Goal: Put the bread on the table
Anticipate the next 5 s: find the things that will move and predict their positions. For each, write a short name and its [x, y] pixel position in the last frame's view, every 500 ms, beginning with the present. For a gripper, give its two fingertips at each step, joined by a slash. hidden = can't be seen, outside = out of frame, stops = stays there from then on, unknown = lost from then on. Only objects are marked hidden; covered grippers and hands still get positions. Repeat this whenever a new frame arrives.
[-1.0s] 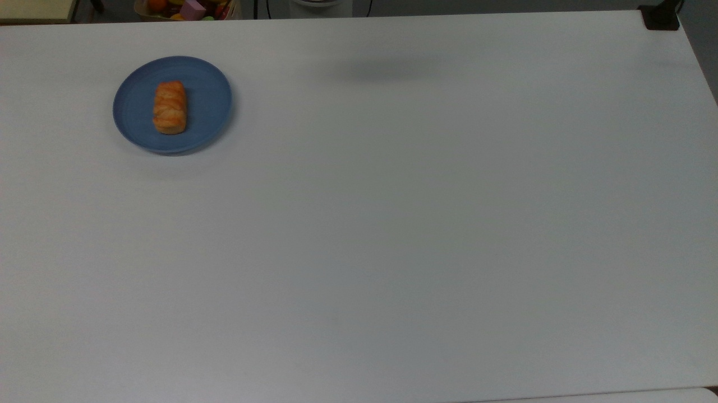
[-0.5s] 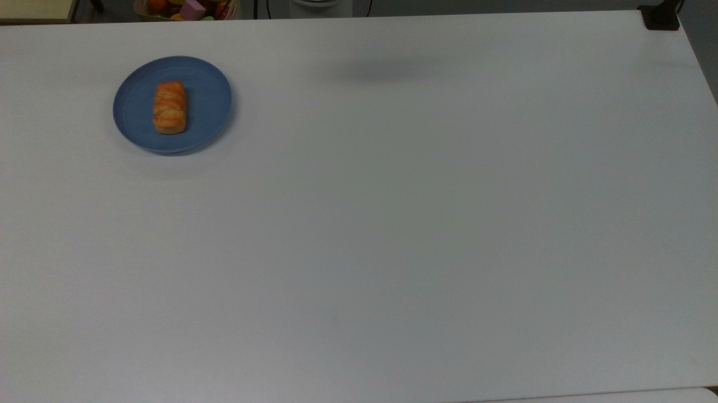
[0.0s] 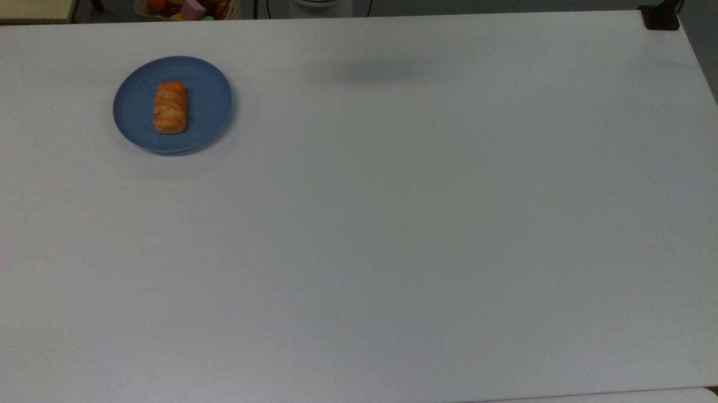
golden bread roll: [169, 107] [169, 107] [169, 107] [169, 107] [169, 107] [169, 107] [169, 107] [169, 108] [165, 108] [157, 98] [131, 80]
gripper: outside outside outside [74, 12]/[133, 19] [107, 63]/[159, 68] [135, 85]/[183, 89] [139, 100]/[185, 103] [149, 106]/[186, 108] [158, 108]/[179, 110] [153, 98]/[173, 99] [122, 72]/[145, 74]

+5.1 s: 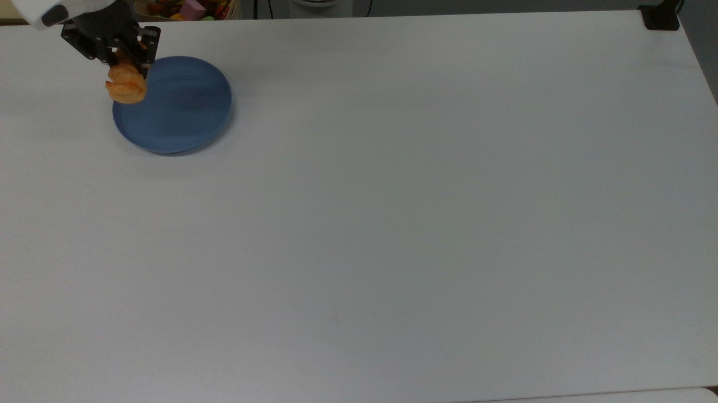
golden bread roll: [127, 77] [125, 118] [142, 184] [147, 222] [145, 234] stops
gripper: [120, 72]/[143, 74] [116, 107]/[141, 109] [138, 180]/[163, 184] [140, 218]/[164, 221] [128, 223]/[163, 229] [119, 220]/[170, 229] [110, 211]/[166, 220] [125, 146]/[186, 157] [189, 68]/[250, 79] [223, 20]/[285, 27] [235, 7]/[296, 10]

